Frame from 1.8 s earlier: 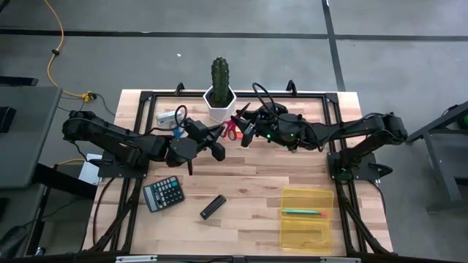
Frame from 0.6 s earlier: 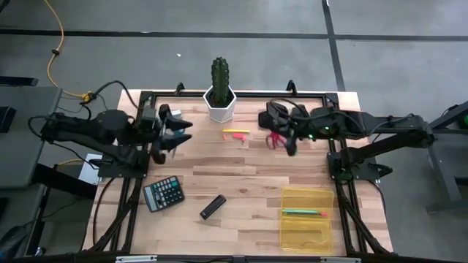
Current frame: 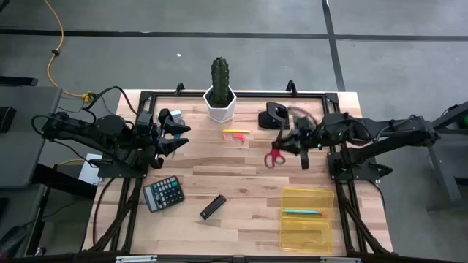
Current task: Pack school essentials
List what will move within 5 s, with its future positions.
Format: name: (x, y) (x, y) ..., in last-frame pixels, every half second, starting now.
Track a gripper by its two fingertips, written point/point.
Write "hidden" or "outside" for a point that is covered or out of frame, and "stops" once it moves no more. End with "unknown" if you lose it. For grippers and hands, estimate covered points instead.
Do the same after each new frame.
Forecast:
red-handled scissors: (276, 149) (301, 199) (305, 198) (306, 197) (307, 200) stops
robot's right gripper: (272, 147)/(272, 147) (296, 202)/(296, 202) (303, 205)/(303, 204) (301, 199)/(301, 198) (305, 200)/(304, 197) (294, 188)/(294, 185) (263, 153)/(263, 151) (262, 140)/(262, 137) stops

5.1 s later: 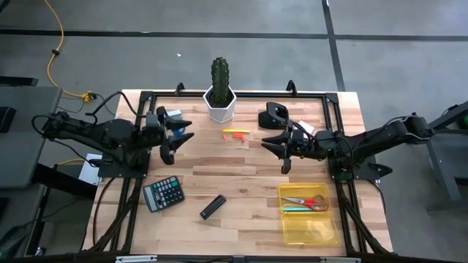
blue-handled scissors: (177, 137) (177, 137) (177, 137) (177, 137) (177, 136) (180, 133) (190, 121) (200, 108) (207, 123) (213, 130) (221, 131)
robot's left gripper: (192, 122)/(194, 132) (186, 109)/(194, 114) (182, 118)/(190, 121) (181, 125)/(189, 126) (184, 128)/(191, 129) (189, 129)/(191, 130) (191, 125)/(192, 126) (206, 112)/(206, 112) (210, 129)/(210, 129) (210, 131)/(210, 131) (222, 134)/(222, 134)
robot's right gripper: (261, 144)/(261, 140) (261, 145)/(261, 141) (261, 144)/(261, 141) (261, 144)/(261, 141) (261, 145)/(261, 141) (261, 145)/(261, 141) (260, 145)/(261, 142) (261, 145)/(261, 142) (260, 146)/(261, 143) (260, 149)/(260, 146) (248, 150)/(248, 147)

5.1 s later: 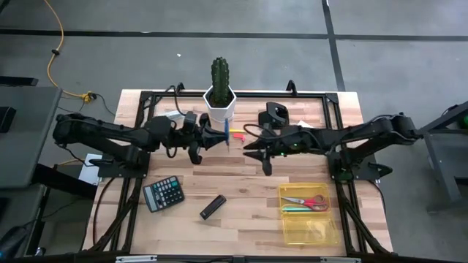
blue-handled scissors: (227, 133) (230, 132) (232, 133) (231, 133) (231, 133) (239, 128) (264, 125) (271, 138) (275, 154) (280, 170) hidden
robot's left gripper: (228, 136)/(228, 136) (231, 135)/(231, 135) (233, 136)/(233, 136) (233, 136)/(233, 136) (234, 132)/(233, 136) (222, 128)/(221, 134) (198, 117)/(198, 125) (199, 123)/(199, 133) stops
robot's right gripper: (242, 154)/(243, 149) (229, 149)/(232, 138) (226, 150)/(227, 139) (226, 146)/(227, 142) (226, 146)/(227, 142) (235, 139)/(235, 134) (259, 137)/(259, 132) (270, 134)/(269, 129) (270, 135)/(269, 130) (278, 176)/(278, 172) (305, 196)/(306, 192)

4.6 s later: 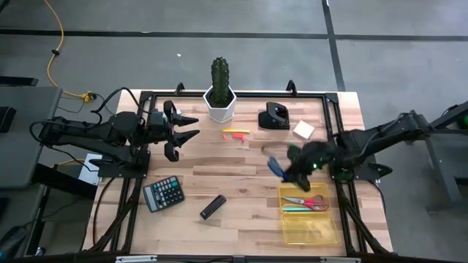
blue-handled scissors: (280, 172) hidden hidden hidden (301, 196) stops
robot's right gripper: (283, 182)/(283, 178) (305, 197)/(307, 193) (302, 200)/(303, 195) (302, 205)/(303, 200) (303, 200)/(304, 195) (301, 202)/(302, 194) (303, 198)/(304, 188) (281, 164)/(282, 159) (274, 145)/(273, 137) (274, 145)/(274, 136) (284, 147)/(289, 142)

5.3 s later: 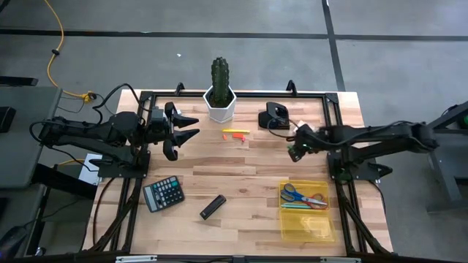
small green sharpener: (292, 148) hidden hidden hidden (268, 149) (263, 141) (260, 136) (259, 136) (258, 137) hidden hidden
robot's left gripper: (199, 121)/(199, 130) (199, 121)/(199, 130) (199, 121)/(199, 130) (199, 121)/(199, 130) (199, 122)/(200, 131) (199, 122)/(200, 131) (213, 126)/(214, 134) (224, 130)/(226, 138) stops
robot's right gripper: (293, 149)/(300, 145) (290, 151)/(297, 147) (290, 152)/(296, 148) (292, 151)/(295, 149) (279, 155)/(281, 153) (260, 142)/(260, 139) (260, 141)/(260, 138) (258, 140)/(258, 137) (259, 154)/(258, 151) (307, 196)/(308, 193) (316, 190)/(317, 187)

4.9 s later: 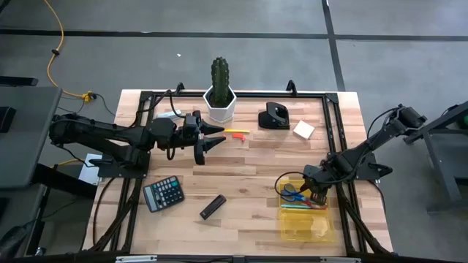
robot's left gripper: (225, 129)/(226, 137) (225, 127)/(226, 135) (225, 128)/(226, 136) (222, 127)/(223, 135) (211, 126)/(211, 134) (210, 125)/(211, 134) (210, 125)/(211, 134) (214, 121)/(216, 129) (223, 124)/(228, 129) (220, 135)/(226, 137) (222, 136)/(226, 138)
robot's right gripper: (315, 191)/(316, 188) (315, 189)/(316, 185) (314, 192)/(315, 186) (309, 198)/(309, 190) (256, 162)/(257, 153) (244, 138)/(244, 128) stops

